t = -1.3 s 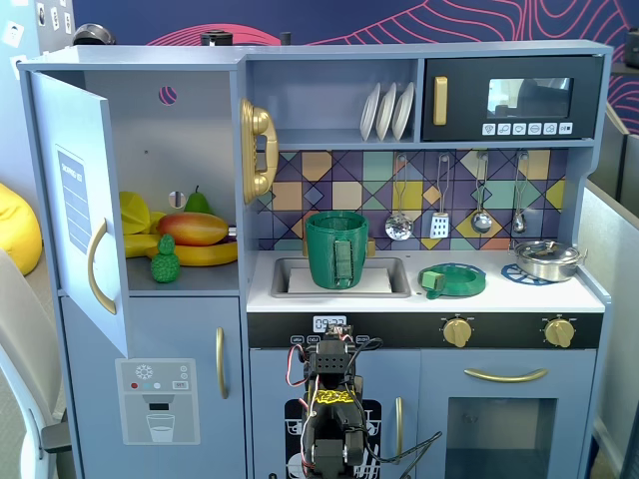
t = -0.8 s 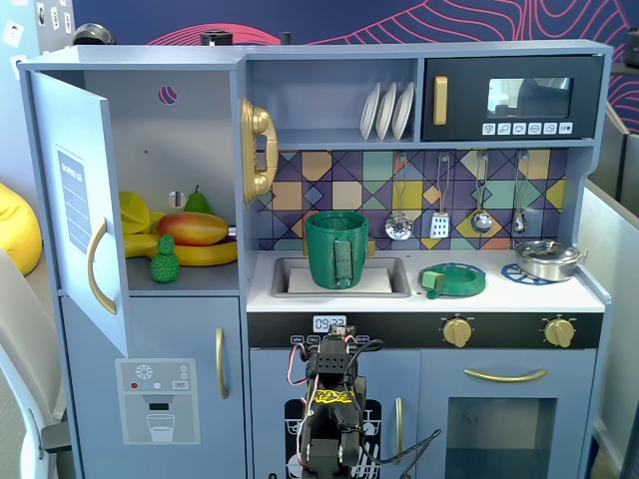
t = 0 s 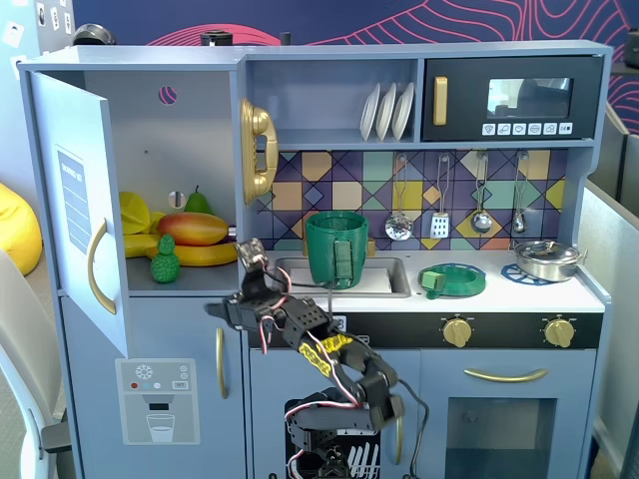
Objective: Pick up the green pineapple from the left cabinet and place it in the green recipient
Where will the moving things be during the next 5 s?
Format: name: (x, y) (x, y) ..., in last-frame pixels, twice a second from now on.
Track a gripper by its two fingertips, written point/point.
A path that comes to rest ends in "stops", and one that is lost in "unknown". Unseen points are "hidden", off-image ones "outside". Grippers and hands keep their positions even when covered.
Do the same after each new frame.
green toy pineapple: (165, 260) (165, 260) (165, 260) (165, 260) (165, 260) (196, 263) (230, 266) hidden hidden hidden hidden
gripper: (221, 293)/(213, 296) (202, 266)/(173, 274) (191, 254)/(152, 264) (181, 249)/(142, 260) (173, 246)/(138, 256) (177, 249)/(169, 253) (224, 253)/(217, 259) (332, 222)/(323, 224) (345, 186)/(337, 188) (353, 190)/(314, 189) (341, 206)/(296, 207)

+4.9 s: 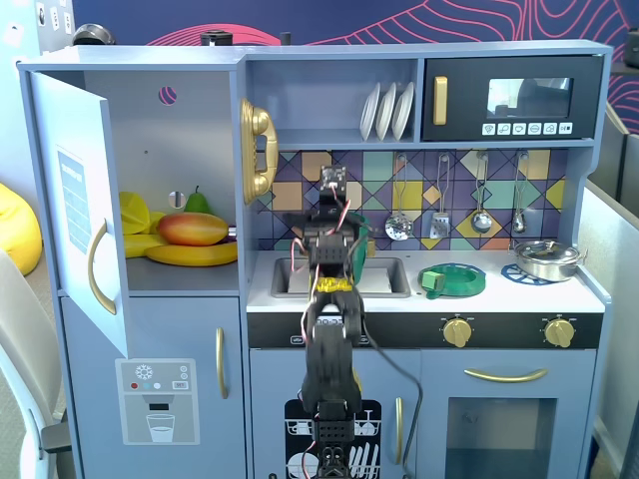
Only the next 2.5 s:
gripper: (342, 198)/(298, 199) (344, 281)/(299, 281) (343, 380)/(339, 380) (342, 437)/(341, 437) (342, 438)/(331, 436) unknown

